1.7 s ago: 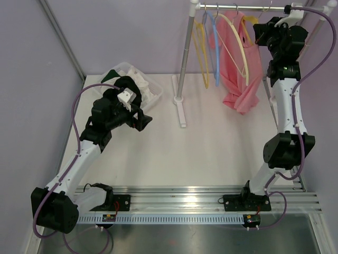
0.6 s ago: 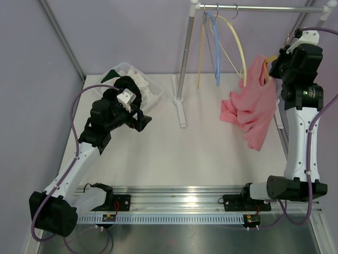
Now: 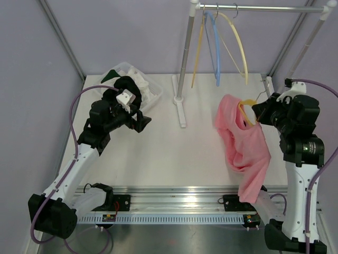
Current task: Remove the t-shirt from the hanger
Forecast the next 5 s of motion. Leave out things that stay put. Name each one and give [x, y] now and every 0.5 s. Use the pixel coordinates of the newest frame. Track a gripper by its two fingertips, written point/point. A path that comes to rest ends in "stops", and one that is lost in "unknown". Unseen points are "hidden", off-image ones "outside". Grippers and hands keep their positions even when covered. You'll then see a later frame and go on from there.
pink t-shirt: [246, 144] [237, 143] [222, 136] [202, 124] [184, 116] [179, 128] [174, 134] [171, 136] [171, 137] [169, 138] [168, 136]
yellow plastic hanger: [246, 113] [231, 117] [211, 109] [188, 91] [168, 79] [161, 98] [156, 108] [153, 111] [151, 112] [149, 114] [152, 116]
robot's left gripper: [137, 107]/[151, 118] [137, 107]/[151, 118] [137, 108]/[151, 119] [121, 107]/[139, 119] [125, 110]/[141, 125] [127, 107]/[144, 118] [130, 109]/[146, 120] [125, 107]/[141, 115] [124, 106]/[141, 114] [132, 110]/[132, 110] [122, 105]/[122, 105]
robot's right gripper: [255, 107]/[255, 107] [240, 117]/[240, 117] [213, 109]/[213, 109] [179, 85]/[179, 85] [168, 74]/[168, 74] [164, 103]/[164, 103] [160, 103]/[160, 103] [156, 105]/[156, 105] [154, 107]/[154, 107] [152, 110]/[152, 110] [154, 111]/[154, 111]

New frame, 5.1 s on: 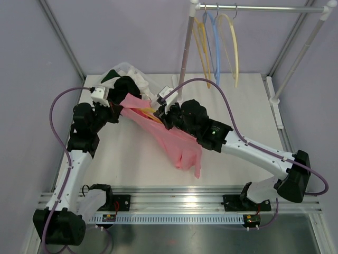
pink t-shirt: [168, 135] [172, 139] [172, 140] [175, 142] [176, 144] [176, 148] [176, 153] [174, 152] [171, 151] [169, 151] [169, 153]
yellow plastic hanger: [153, 116] [158, 120] [161, 125] [164, 125] [163, 128] [156, 136] [152, 140] [152, 141] [151, 141] stops
robot's left gripper: [122, 105]/[122, 105] [122, 106]/[122, 106] [123, 107]/[123, 107] [113, 102]/[128, 106] [125, 114]/[138, 131] [135, 120]/[143, 139] [143, 128]/[146, 137] [146, 137]/[146, 137] [145, 137]/[145, 138] [146, 138]/[146, 139] [146, 141]/[146, 142]
robot's right gripper: [156, 112]/[156, 112] [164, 119]/[164, 119] [169, 124]/[169, 124] [172, 122]/[172, 122] [168, 126]/[168, 126] [159, 133]/[159, 133] [156, 136]/[156, 136] [155, 136]/[155, 136] [152, 135]/[154, 132] [150, 139]/[152, 132] [153, 145]/[154, 136]

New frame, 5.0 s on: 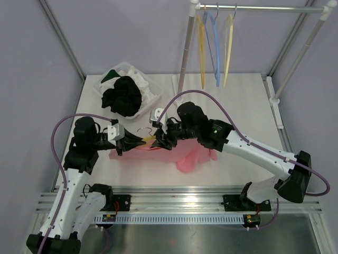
pink t-shirt: [169, 153] [169, 154] [169, 154] [171, 155] [174, 154] [173, 148] [169, 142] [166, 136] stops
yellow plastic hanger: [151, 143] [152, 143] [153, 144] [152, 144] [155, 138] [159, 128] [156, 120] [153, 113] [152, 110] [150, 111] [150, 113]
robot's left gripper: [146, 141]/[146, 141] [146, 141]/[146, 142] [147, 142]/[147, 142] [147, 142]/[147, 143] [141, 128]/[146, 150] [123, 108]/[139, 121] [115, 104]/[133, 112] [117, 103]/[132, 110] [121, 103]/[136, 110] [124, 102]/[138, 109] [127, 101]/[135, 104]
robot's right gripper: [153, 145]/[154, 136] [156, 145]/[157, 135] [156, 145]/[157, 137] [156, 143]/[156, 143] [160, 137]/[160, 137] [165, 125]/[165, 125] [160, 114]/[160, 114] [157, 110]/[157, 110] [157, 110]/[157, 110] [155, 112]/[155, 112] [154, 113]/[154, 113]

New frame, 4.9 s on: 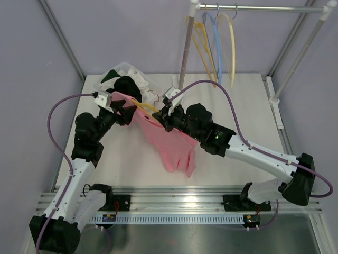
pink t-shirt: [164, 136] [164, 137] [166, 141] [164, 139] [163, 137] [167, 137] [171, 138] [177, 142] [180, 144] [180, 145] [176, 143]
yellow plastic hanger: [149, 113] [152, 114] [159, 119] [160, 115] [151, 98] [152, 73] [162, 65] [176, 65] [184, 75] [171, 76] [164, 65]
robot's left gripper: [126, 101]/[136, 105] [129, 102]/[129, 102] [122, 101]/[122, 101] [125, 103]/[125, 103] [137, 110]/[137, 111] [154, 125]/[155, 126] [162, 134]/[163, 135] [161, 136]/[161, 137] [164, 149]/[164, 150] [165, 149]/[165, 151] [160, 138]/[164, 159]
robot's right gripper: [154, 113]/[154, 113] [155, 112]/[155, 112] [167, 124]/[167, 124] [170, 120]/[170, 120] [163, 104]/[163, 104] [163, 85]/[163, 85] [169, 79]/[169, 79] [192, 79]/[192, 79] [196, 91]/[196, 91] [183, 91]/[183, 91] [169, 78]/[169, 78]

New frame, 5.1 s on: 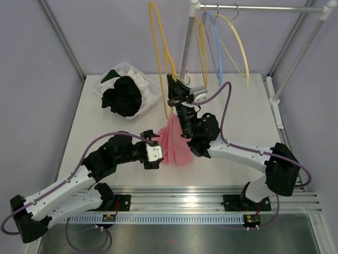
pink t-shirt: [175, 142] [172, 140] [170, 142] [171, 153] [176, 149] [176, 150] [177, 151] [177, 148] [177, 142] [175, 140] [160, 121]
yellow plastic hanger: [164, 63] [165, 60] [162, 64] [163, 66] [184, 60] [210, 76] [229, 85] [226, 89] [222, 93] [224, 92] [220, 93]
robot's left gripper: [160, 137]/[164, 158] [162, 130]/[169, 148] [167, 140]/[167, 140] [170, 158]/[170, 158] [169, 145]/[169, 145] [168, 136]/[171, 146] [170, 144]/[174, 161] [167, 134]/[176, 150] [170, 132]/[178, 143] [170, 138]/[171, 138] [161, 124]/[162, 124]
robot's right gripper: [171, 74]/[171, 74] [167, 75]/[167, 75] [166, 74]/[166, 74] [166, 76]/[166, 76] [189, 70]/[189, 70] [219, 85]/[219, 85] [238, 94]/[238, 94] [236, 99]/[236, 99] [232, 101]/[232, 101] [235, 101]/[235, 101] [235, 102]/[235, 102]

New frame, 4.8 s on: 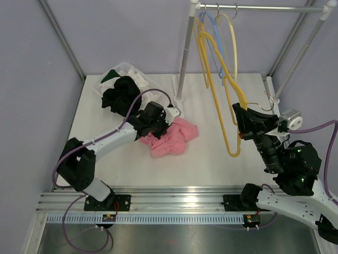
pink t-shirt: [170, 137] [147, 101] [138, 89] [140, 93] [141, 97] stops
yellow plastic hanger: [223, 93] [216, 92] [213, 92] [214, 92] [215, 92] [216, 92] [229, 90] [249, 88] [257, 82] [257, 73] [251, 79]
robot's left gripper: [165, 131]/[165, 132] [152, 105]/[153, 105] [130, 67]/[130, 67] [138, 89]/[139, 90] [140, 95]/[143, 96] [129, 89]/[140, 92] [124, 89]/[141, 95] [127, 88]/[144, 95] [130, 89]/[147, 97] stops
robot's right gripper: [235, 103]/[235, 103] [232, 101]/[232, 101] [221, 100]/[221, 100] [224, 100]/[224, 100] [226, 100]/[226, 100] [226, 100]/[226, 100] [235, 103]/[235, 103] [253, 96]/[253, 96] [263, 90]/[263, 90] [263, 71]/[263, 71] [254, 66]/[254, 66]

